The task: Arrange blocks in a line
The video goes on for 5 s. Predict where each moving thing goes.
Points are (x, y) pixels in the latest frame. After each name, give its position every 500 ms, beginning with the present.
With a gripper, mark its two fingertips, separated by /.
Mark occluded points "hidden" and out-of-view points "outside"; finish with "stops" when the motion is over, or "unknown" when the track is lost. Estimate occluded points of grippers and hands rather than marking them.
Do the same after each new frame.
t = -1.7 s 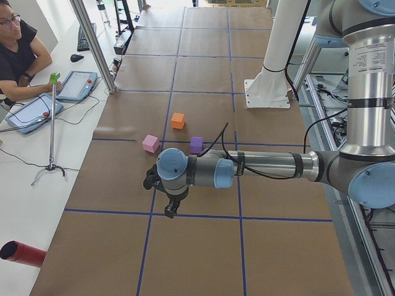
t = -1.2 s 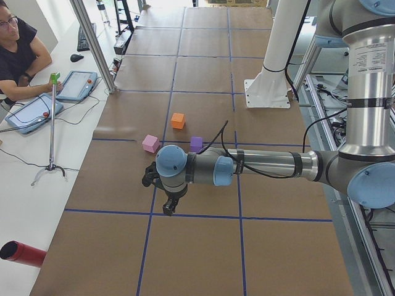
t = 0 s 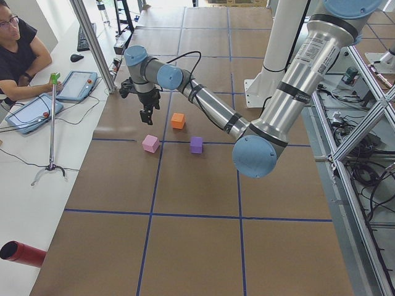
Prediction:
orange block: (178, 121) (178, 121) (178, 121) (178, 121) (178, 121) (178, 123) (175, 124) (168, 125) (163, 127) (168, 133) (173, 139)
robot's left gripper: (151, 125)/(158, 110) (162, 119)/(167, 107) (170, 122)/(174, 111) (173, 124)/(177, 113) (175, 126)/(179, 114) (175, 129)/(179, 118) (171, 126)/(174, 119) (160, 121)/(163, 113) (160, 135)/(165, 127) (161, 147)/(164, 139) (170, 147)/(172, 138)

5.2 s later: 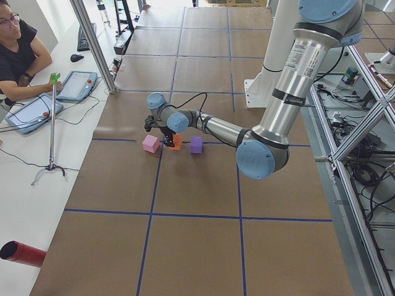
robot's left gripper: (173, 147)/(175, 139) (174, 149)/(177, 141) (174, 150)/(177, 142) (171, 149)/(175, 136) (162, 143)/(167, 128) (155, 183)/(164, 165) (179, 241)/(187, 216) (188, 259)/(194, 233) (176, 246)/(182, 221) (178, 238)/(183, 214) (179, 232)/(184, 209)

